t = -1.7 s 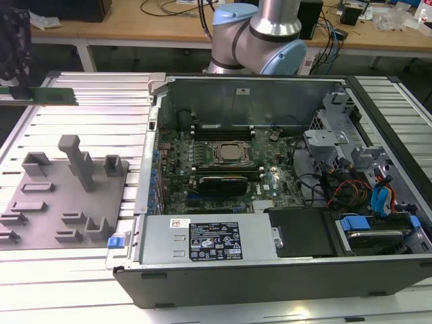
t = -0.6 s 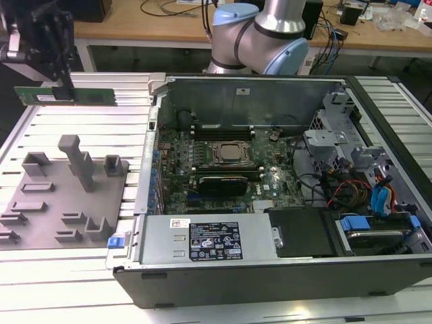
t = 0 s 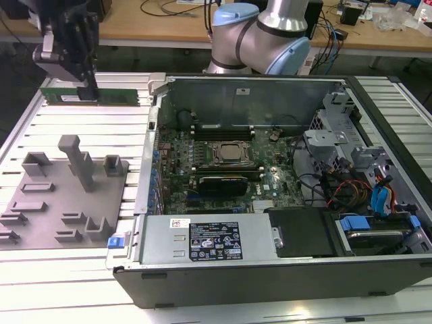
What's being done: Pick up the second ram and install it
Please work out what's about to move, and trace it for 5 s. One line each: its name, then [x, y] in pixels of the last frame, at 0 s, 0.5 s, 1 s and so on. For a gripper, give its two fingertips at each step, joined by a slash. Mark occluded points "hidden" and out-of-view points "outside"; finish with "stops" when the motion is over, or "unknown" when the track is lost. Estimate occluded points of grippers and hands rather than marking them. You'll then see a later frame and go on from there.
green RAM stick: [90, 97] [111, 97] [131, 97] [151, 97] [169, 97] [184, 97] [200, 97] [213, 98] [222, 98] [230, 101] [235, 107]
gripper: [80, 101]/[79, 103] [107, 102]/[106, 103] [124, 102]/[123, 103] [146, 102]/[146, 103] [163, 102]/[163, 104] [177, 102]/[177, 103] [195, 101]/[195, 103] [205, 101]/[205, 102] [211, 98]/[211, 100] [223, 105]/[223, 107] [227, 110]/[227, 112]

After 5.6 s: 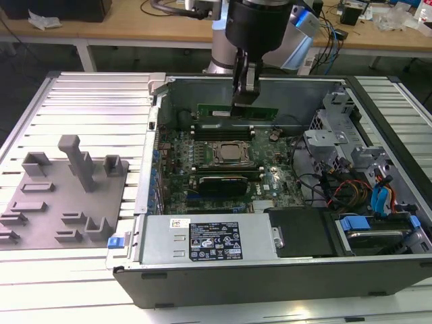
green RAM stick: [237, 112] [239, 117] [241, 120] [242, 122] [244, 124] [244, 124] [244, 124] [244, 124] [244, 126] [243, 127] [242, 129]
gripper: [230, 116]/[230, 117] [232, 120]/[232, 122] [234, 125]/[234, 126] [237, 127]/[237, 129] [238, 127]/[238, 129] [238, 127]/[238, 129] [238, 127]/[238, 129] [238, 127]/[238, 129] [237, 124]/[237, 125] [236, 130]/[236, 131] [236, 131]/[236, 133]

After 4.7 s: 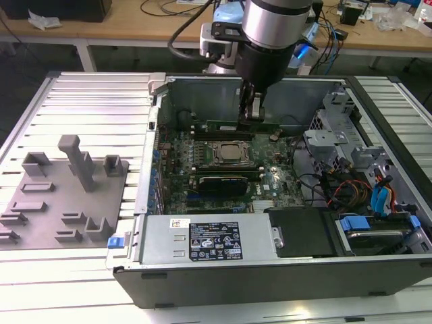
green RAM stick: [243, 128] [242, 131] [241, 134] [240, 137] [238, 143] [238, 146] [237, 148] [237, 149] [237, 150] [236, 152] [232, 157]
gripper: [236, 130]/[236, 132] [235, 132]/[235, 134] [235, 136]/[235, 137] [235, 138]/[235, 140] [232, 145]/[232, 147] [231, 149]/[231, 150] [231, 150]/[231, 152] [231, 152]/[231, 153] [231, 153]/[231, 154] [230, 154]/[230, 156] [225, 159]/[225, 160]

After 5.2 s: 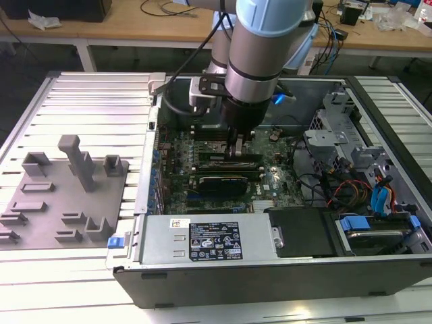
green RAM stick: [230, 159] [230, 163] [230, 164] stops
gripper: [224, 160]/[224, 162] [224, 165]/[224, 166] [224, 166]/[224, 168] stops

